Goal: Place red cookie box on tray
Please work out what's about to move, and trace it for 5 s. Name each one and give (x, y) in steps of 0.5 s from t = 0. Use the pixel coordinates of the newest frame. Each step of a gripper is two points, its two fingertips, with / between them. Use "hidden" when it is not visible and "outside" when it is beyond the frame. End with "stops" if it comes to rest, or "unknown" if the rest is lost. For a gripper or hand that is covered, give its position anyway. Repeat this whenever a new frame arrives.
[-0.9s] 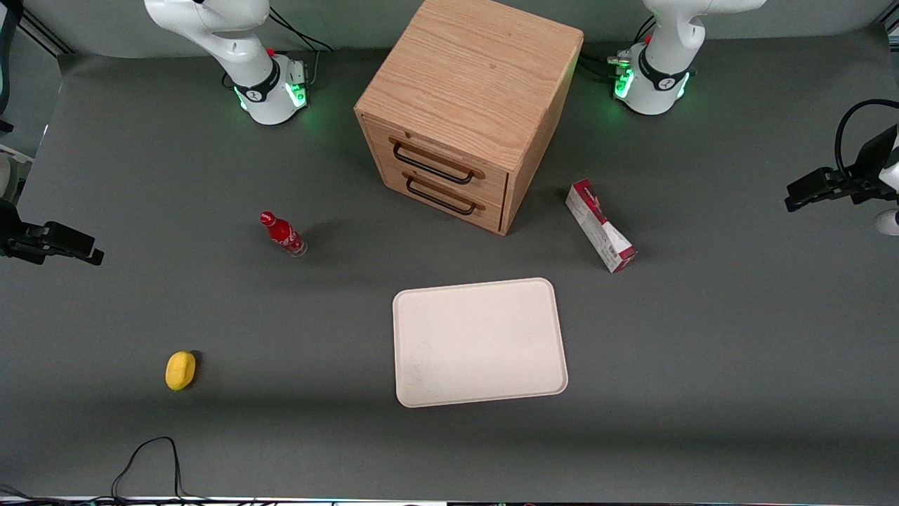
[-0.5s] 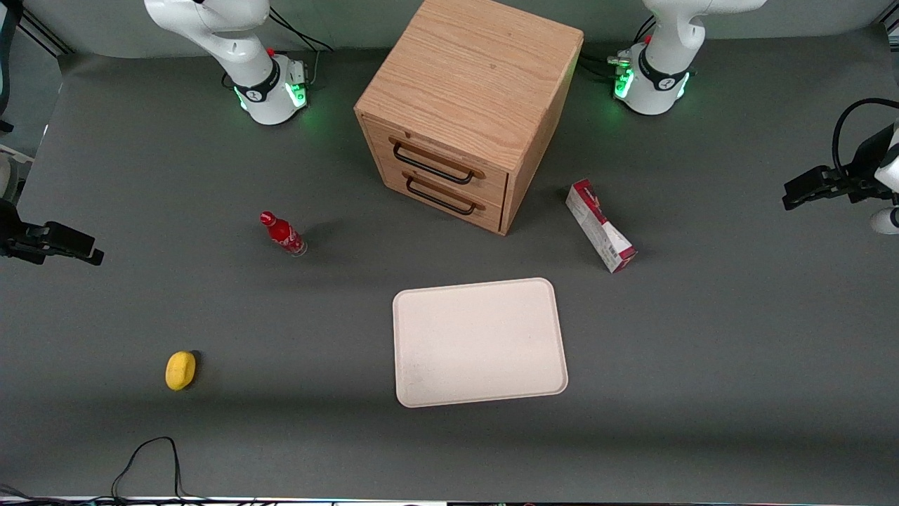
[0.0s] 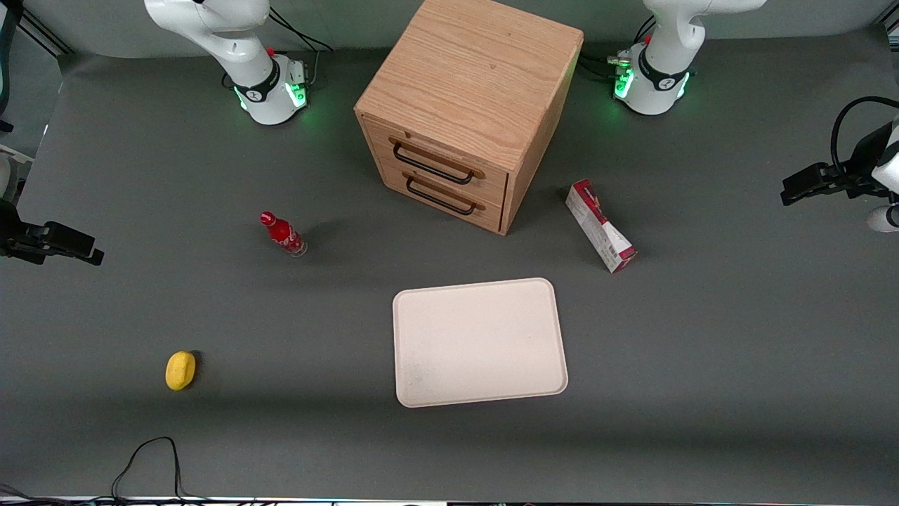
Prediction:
red and white cookie box: (601, 226) (601, 226) (601, 226) (601, 226) (601, 226) (601, 226) (601, 226) (602, 226) (602, 225) (613, 209) (694, 169)
gripper: (785, 200)/(845, 193) (705, 183)/(762, 169) (659, 163)/(711, 141) (639, 192)/(684, 169) (615, 218)/(651, 197) (594, 230)/(626, 212) (588, 235)/(619, 217) (592, 231)/(609, 221) (599, 227)/(600, 226) (613, 210)/(614, 209) (690, 169)/(691, 168)

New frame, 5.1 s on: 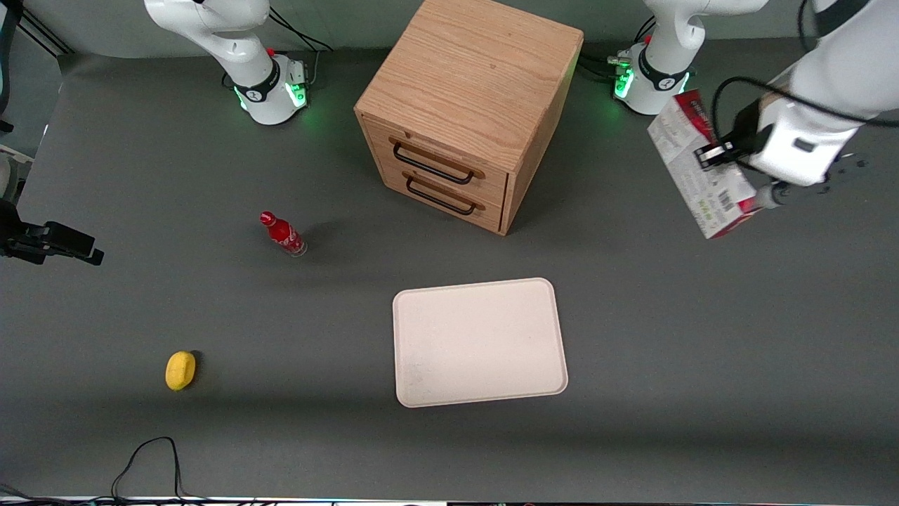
red and white cookie box: (704, 164) (718, 176) (661, 229) (604, 282) (552, 330) (546, 332) stops
gripper: (702, 166)/(703, 165) (719, 175)/(720, 175) (638, 232)/(640, 231) (561, 309)/(563, 309) (547, 334)/(548, 334) (542, 334)/(543, 333) (533, 336)/(554, 332) (527, 338)/(568, 329) (554, 280)/(602, 271) (668, 208)/(723, 203) (790, 185)/(848, 182)

